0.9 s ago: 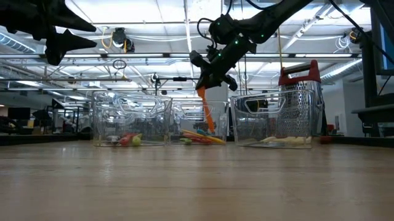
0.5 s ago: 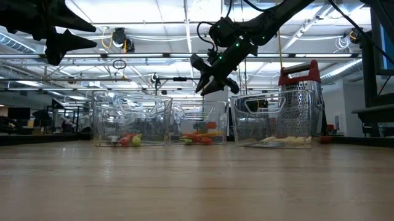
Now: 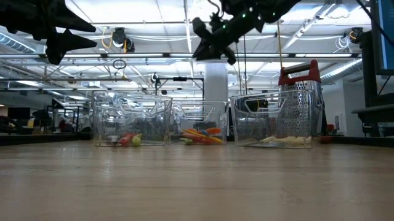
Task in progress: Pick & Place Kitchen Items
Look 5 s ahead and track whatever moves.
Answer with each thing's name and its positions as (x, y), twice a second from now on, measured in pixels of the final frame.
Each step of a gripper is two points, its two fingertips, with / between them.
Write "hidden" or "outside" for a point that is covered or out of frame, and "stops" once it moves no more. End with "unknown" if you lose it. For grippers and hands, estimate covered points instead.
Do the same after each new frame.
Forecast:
robot's left gripper: (98, 45)/(96, 32) (99, 43)/(98, 29) (97, 41)/(92, 31) (95, 44)/(89, 34) (93, 32)/(85, 23) (93, 37)/(86, 28) (95, 50)/(88, 42) (92, 56)/(84, 49) (92, 62)/(86, 55) stops
robot's right gripper: (195, 62)/(197, 64) (197, 36)/(197, 36) (209, 58)/(209, 58) (228, 68)/(228, 68) (282, 59)/(282, 59) (299, 59)/(299, 59) (308, 77)/(308, 77) (307, 72)/(307, 72) (305, 78)/(305, 78) stops

